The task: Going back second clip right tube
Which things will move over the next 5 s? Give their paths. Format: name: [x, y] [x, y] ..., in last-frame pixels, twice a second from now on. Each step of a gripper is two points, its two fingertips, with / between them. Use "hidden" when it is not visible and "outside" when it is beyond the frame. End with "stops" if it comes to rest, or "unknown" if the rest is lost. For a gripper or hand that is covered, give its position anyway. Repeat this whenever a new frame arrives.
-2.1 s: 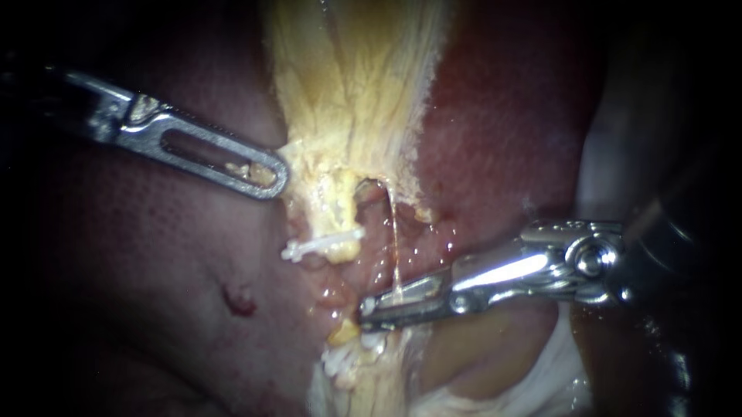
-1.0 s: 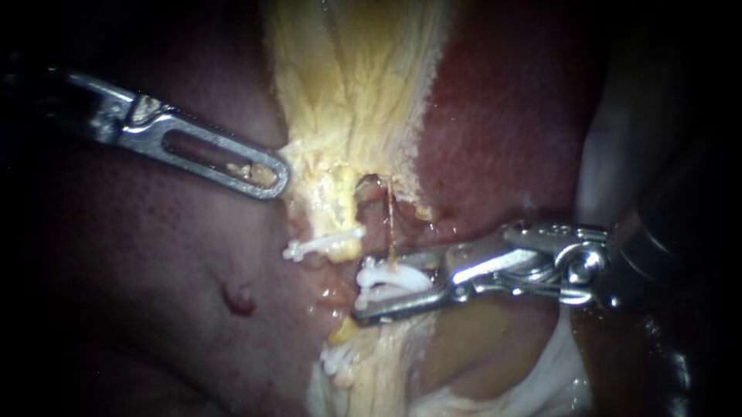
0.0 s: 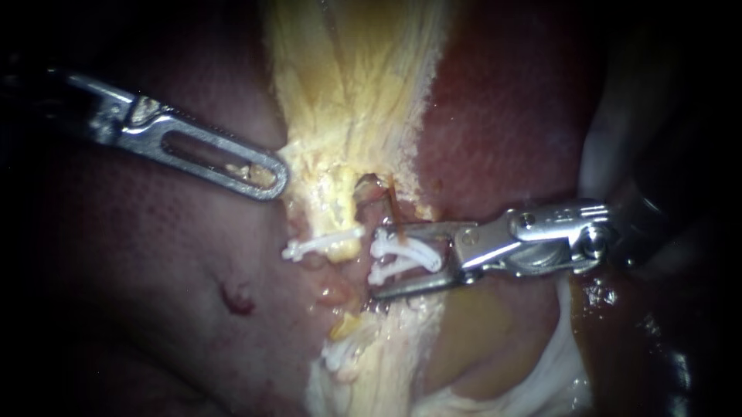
white surgical clip: [407, 249] [409, 245] [407, 265] [402, 283] [395, 288] [388, 294] [386, 283] [387, 301] [381, 315] [364, 317] [363, 306]
white surgical clip: [401, 268] [403, 267] [402, 289] [398, 305] [393, 308] [388, 310] [385, 301] [385, 314] [376, 327] [359, 330] [359, 318]
thin reddish tube: [401, 235] [404, 233] [400, 243] [395, 251] [391, 255] [386, 258] [385, 256] [386, 262] [380, 268] [369, 268] [368, 262]
right gripper: [378, 232]/[371, 295] [382, 230]/[372, 282] [379, 254]/[370, 300] [374, 274]/[366, 318] [367, 280]/[360, 324] [361, 286]/[354, 329] [359, 273]/[352, 314] [355, 291]/[364, 335] [347, 301]/[362, 351] [327, 304]/[346, 360] [328, 289]/[340, 348]

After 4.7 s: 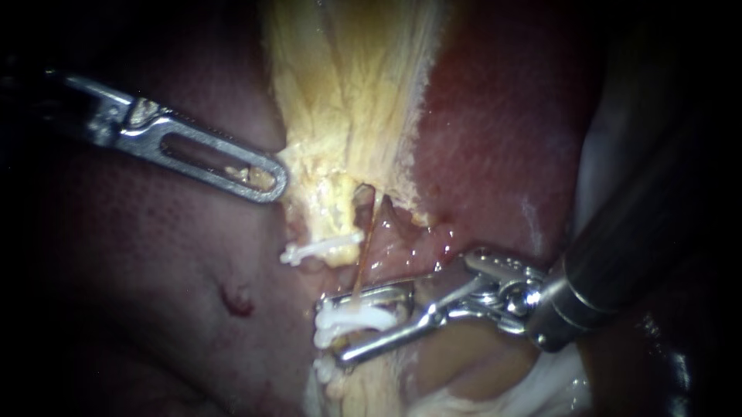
white surgical clip: [357, 317] [368, 298] [378, 280] [388, 262] [401, 256] [405, 257] [406, 268] [404, 287] [420, 285] [453, 271] [453, 270]
white surgical clip: [352, 330] [363, 309] [374, 294] [385, 279] [398, 271] [402, 271] [403, 282] [400, 302] [413, 300] [443, 286] [441, 285]
thin reddish tube: [364, 268] [371, 258] [378, 251] [385, 243] [397, 240] [400, 241] [400, 246] [397, 255] [409, 254] [432, 247] [432, 246]
right gripper: [319, 303]/[340, 361] [334, 279]/[341, 338] [347, 262]/[348, 320] [359, 244]/[355, 302] [371, 239]/[370, 291] [377, 241]/[373, 290] [378, 253]/[376, 303] [376, 272]/[377, 327] [391, 269]/[393, 325] [431, 255]/[428, 305] [428, 254]/[426, 304]

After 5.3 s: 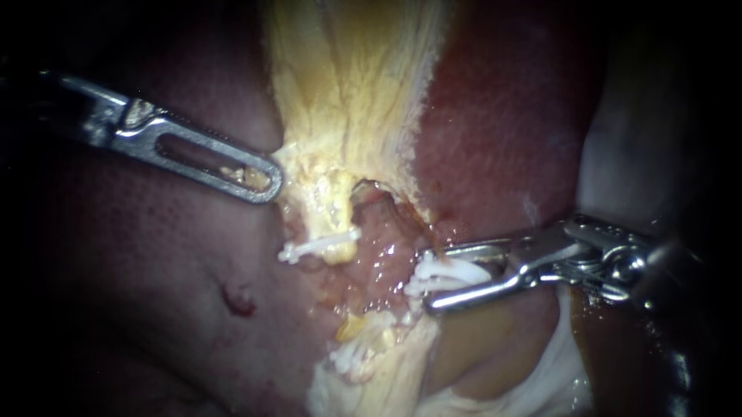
white surgical clip: [453, 270] [407, 288] [393, 281] [384, 272] [377, 281] [353, 306] [334, 311] [323, 314] [312, 318] [320, 312] [377, 301]
white surgical clip: [441, 285] [398, 303] [387, 298] [381, 287] [375, 297] [350, 321] [334, 324] [326, 325] [319, 325] [327, 322] [378, 316]
thin reddish tube: [432, 246] [398, 254] [388, 250] [380, 246] [376, 250] [360, 261] [344, 267] [337, 270] [330, 273] [338, 270] [385, 258]
left gripper: [281, 185]/[277, 191] [284, 173]/[281, 178] [285, 173]/[282, 178] [285, 174]/[282, 180] [285, 174]/[282, 180] [287, 173]/[283, 179] [294, 171]/[290, 177] [296, 171]/[293, 177] [299, 171]/[295, 177] [297, 172]/[294, 177] [288, 173]/[285, 179]
right gripper: [427, 254]/[425, 303] [378, 272]/[378, 327] [364, 265]/[364, 324] [351, 255]/[357, 321] [347, 263]/[348, 323] [320, 290]/[329, 352] [297, 297]/[314, 360] [284, 301]/[305, 367] [271, 305]/[296, 373] [279, 297]/[301, 367] [335, 288]/[349, 344]

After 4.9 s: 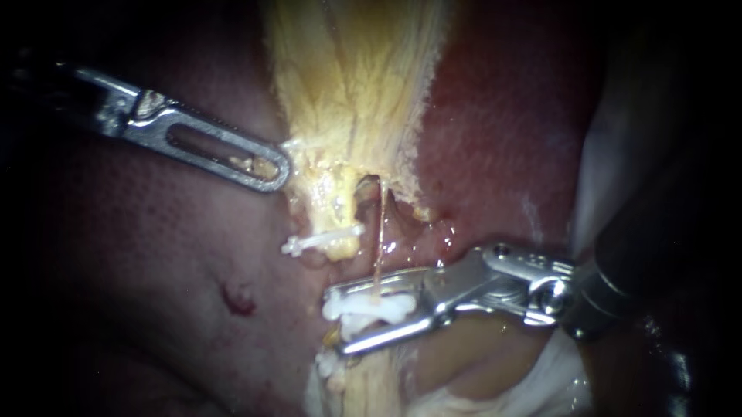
white surgical clip: [369, 306] [408, 283] [402, 288] [405, 283] [405, 268] [384, 277] [379, 279] [380, 279] [380, 279] [382, 280] [387, 281]
white surgical clip: [371, 321] [408, 298] [402, 301] [404, 297] [405, 285] [391, 296] stops
thin reddish tube: [379, 259] [408, 251] [403, 253] [406, 251] [406, 245] [390, 250] [386, 252] [386, 253] [386, 253] [389, 253] [394, 253]
yellow duct stump with white clip: [329, 217] [328, 215] [327, 215] [327, 216] [328, 217] [326, 217] [326, 217] [326, 217] [326, 217] [337, 219] [355, 223]
left gripper: [289, 173]/[285, 178] [285, 174]/[282, 180] [285, 174]/[282, 180] [285, 174]/[282, 180] [285, 176]/[282, 182] [284, 177]/[281, 183] [283, 178]/[280, 184] [283, 178]/[279, 184] [282, 179]/[279, 185] [298, 186]/[295, 192] [325, 197]/[322, 204]
right gripper: [326, 293]/[342, 350] [370, 269]/[378, 319] [361, 282]/[365, 308] [367, 272]/[372, 309] [381, 249]/[385, 302] [412, 242]/[409, 291] [421, 246]/[412, 288] [441, 226]/[434, 280] [463, 204]/[464, 269] [474, 197]/[479, 266] [478, 197]/[484, 266]

